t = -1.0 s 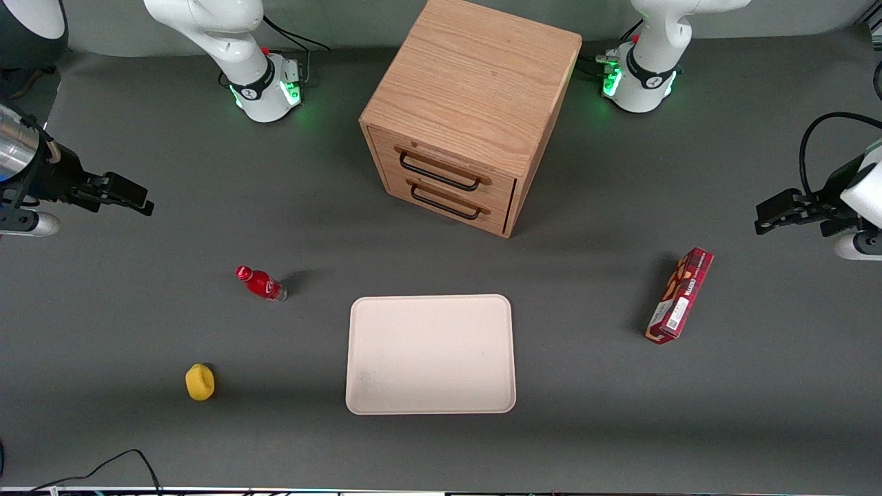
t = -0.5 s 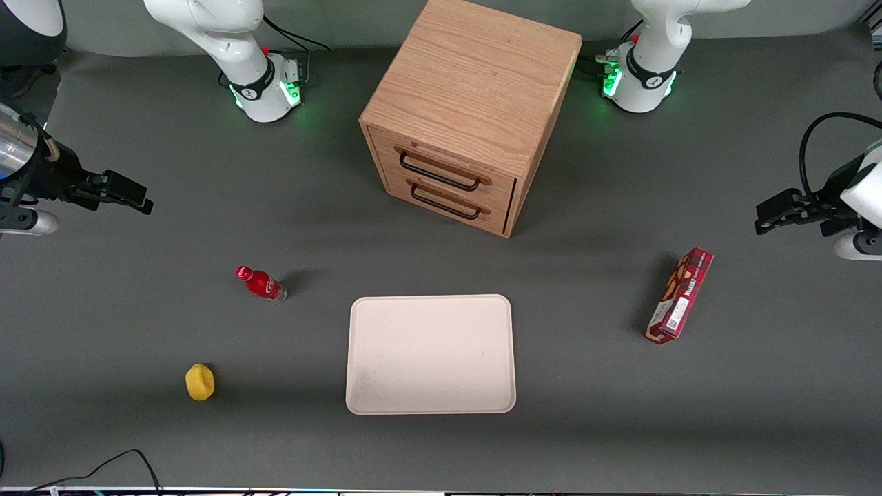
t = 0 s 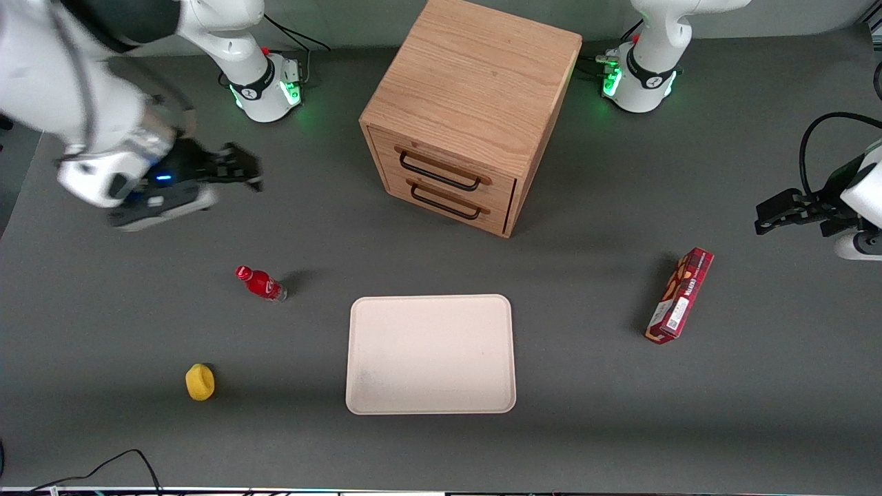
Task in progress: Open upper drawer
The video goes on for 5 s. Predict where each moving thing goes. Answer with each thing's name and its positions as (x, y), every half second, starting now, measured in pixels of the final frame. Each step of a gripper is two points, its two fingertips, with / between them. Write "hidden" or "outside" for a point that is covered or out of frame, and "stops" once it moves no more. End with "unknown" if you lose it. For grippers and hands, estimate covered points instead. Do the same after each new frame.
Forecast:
upper wooden drawer with black handle: (463, 123) (463, 123) (463, 123) (463, 123) (463, 123) (459, 131) (448, 155) (433, 186) (423, 209) (419, 216) (418, 220)
gripper: (207, 205)/(256, 188) (361, 201)/(396, 164) (407, 205)/(427, 164) (420, 212)/(438, 171) (418, 214)/(435, 174) (422, 227)/(439, 188) (402, 256)/(422, 217) (378, 290)/(404, 253) (361, 313)/(388, 275) (348, 324)/(376, 286) (312, 314)/(348, 275)

